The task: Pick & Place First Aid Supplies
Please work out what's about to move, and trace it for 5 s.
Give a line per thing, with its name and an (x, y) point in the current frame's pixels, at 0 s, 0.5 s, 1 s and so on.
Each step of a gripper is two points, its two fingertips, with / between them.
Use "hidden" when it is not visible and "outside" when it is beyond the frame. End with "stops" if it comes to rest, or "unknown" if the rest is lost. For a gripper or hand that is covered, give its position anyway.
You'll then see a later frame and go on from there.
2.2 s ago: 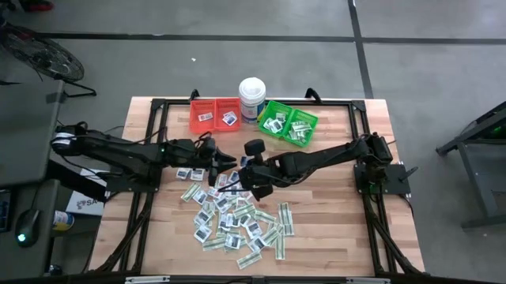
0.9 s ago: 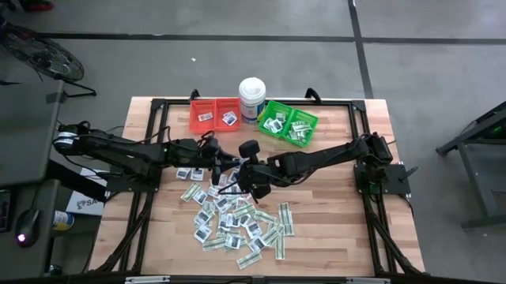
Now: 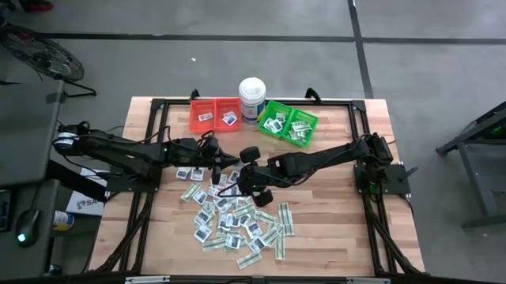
small white and blue wipe packet: (240, 163) (237, 145) (224, 121) (229, 112) (230, 115) (228, 122) stops
robot's left gripper: (240, 158)/(240, 158) (237, 140)/(237, 140) (223, 117)/(223, 117) (229, 109)/(229, 109) (229, 112)/(229, 112) (229, 111)/(232, 115) (231, 118)/(232, 125) (218, 142)/(218, 152) (208, 158)/(209, 167) stops
robot's right gripper: (245, 178)/(243, 173) (261, 176)/(262, 169) (262, 161)/(266, 155) (263, 148)/(268, 142) (263, 151)/(268, 144) (275, 154)/(279, 147) (287, 180)/(290, 173) (293, 203)/(292, 196) (288, 208)/(287, 201) (286, 210)/(285, 204) (286, 210)/(285, 205)

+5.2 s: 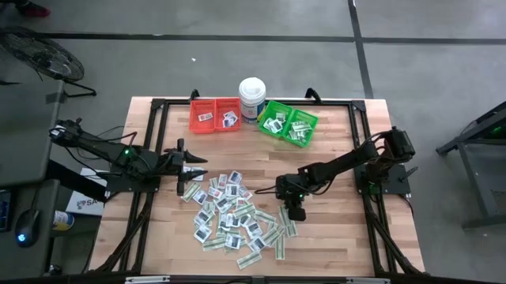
wrapped adhesive bandage: (285, 216) (285, 215) (297, 173) (303, 140) (301, 131) stops
robot's left gripper: (207, 161)/(208, 171) (207, 162)/(208, 171) (207, 162)/(208, 171) (207, 162)/(208, 171) (207, 162)/(208, 171) (207, 162)/(208, 171) (207, 162)/(208, 171) (207, 160)/(208, 169) (207, 163)/(207, 172) (207, 169)/(206, 178) (207, 173)/(205, 182)
robot's right gripper: (285, 209)/(284, 206) (286, 207)/(286, 207) (301, 169)/(301, 169) (309, 132)/(309, 132) (306, 128)/(306, 128) (302, 124)/(304, 122) (303, 127)/(308, 121) (302, 162)/(304, 153) (299, 208)/(298, 197) (296, 243)/(294, 232) (294, 238)/(293, 227)

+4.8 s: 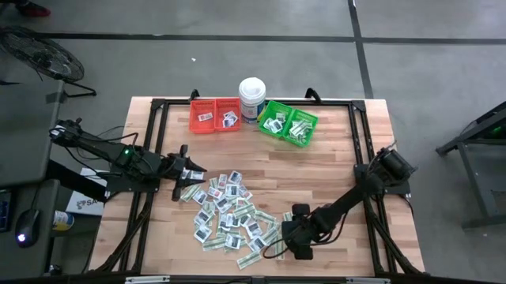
wrapped adhesive bandage: (290, 225) (290, 223) (290, 223) (291, 222) (293, 219) hidden hidden hidden (296, 129) stops
robot's left gripper: (207, 171)/(206, 181) (207, 173)/(205, 182) (206, 173)/(205, 182) (206, 173)/(205, 182) (206, 173)/(205, 182) (206, 173)/(205, 182) (206, 170)/(205, 179) (206, 165)/(206, 174) (206, 161)/(207, 170) stops
robot's right gripper: (293, 239)/(293, 228) (297, 235)/(296, 225) (295, 229)/(295, 223) (295, 228)/(295, 228) (296, 220)/(296, 220) (295, 214)/(295, 214) (295, 179)/(295, 179) (300, 146)/(300, 146) (300, 136)/(300, 136) (298, 134)/(298, 133) (297, 137)/(300, 131)

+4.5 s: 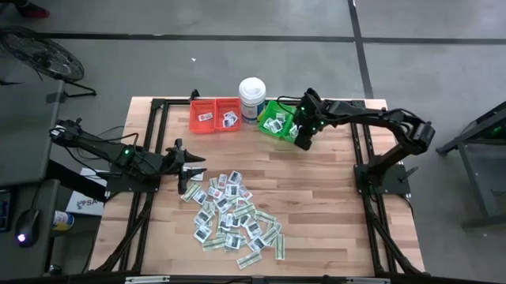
robot's left gripper: (206, 160)/(207, 169) (206, 160)/(207, 169) (206, 160)/(207, 169) (206, 166)/(206, 175) (206, 169)/(206, 178) (206, 175)/(204, 184) stops
robot's right gripper: (298, 134)/(298, 133) (297, 137)/(300, 131) (298, 136)/(301, 130) (288, 167)/(291, 161) (285, 205)/(289, 200) (274, 232)/(278, 228) (273, 232)/(278, 228) (272, 235)/(277, 231) (272, 236)/(276, 233) (269, 238)/(272, 235) (271, 237)/(271, 237)

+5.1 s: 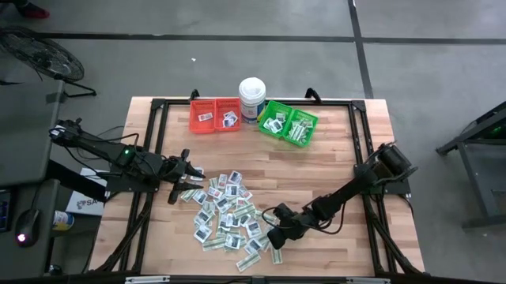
wrapped adhesive bandage: (267, 219) (273, 216) (282, 200) (296, 162) (305, 132) (303, 128) stops
robot's left gripper: (205, 178)/(203, 187) (205, 179)/(203, 188) (205, 179)/(203, 188) (205, 178)/(203, 187) (206, 174)/(204, 183) (206, 170)/(206, 179) (206, 164)/(206, 173) (205, 158)/(207, 166) (205, 158)/(207, 166) (205, 161)/(207, 170) (206, 172)/(205, 181)
robot's right gripper: (270, 236)/(270, 236) (276, 226)/(276, 226) (286, 200)/(286, 200) (302, 165)/(302, 165) (311, 132)/(311, 132) (309, 126)/(309, 126) (308, 122)/(308, 122) (307, 121)/(308, 120) (307, 122)/(311, 118) (311, 133)/(314, 131) (306, 168)/(310, 166)

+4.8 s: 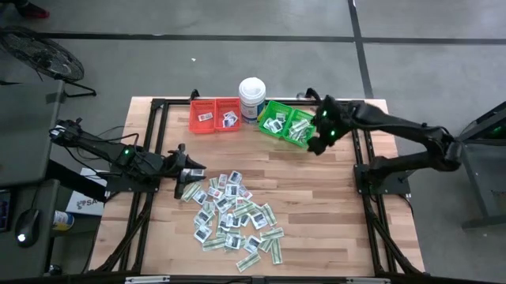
wrapped adhesive bandage: (272, 234) (272, 234) (272, 234) (272, 234) (272, 234) (272, 234) (272, 234) (272, 234) (273, 235) (274, 221) (281, 186)
robot's left gripper: (206, 168)/(206, 177) (205, 177)/(204, 186) (205, 181)/(202, 190) (203, 186)/(200, 195) stops
robot's right gripper: (307, 152)/(311, 149) (300, 189)/(305, 186) (287, 224)/(292, 222) (279, 235)/(284, 233) (279, 234)/(284, 232) (280, 234)/(285, 232) (276, 237)/(281, 235) (275, 232)/(279, 231) (277, 233)/(277, 233) (277, 224)/(277, 224) (282, 183)/(282, 183)

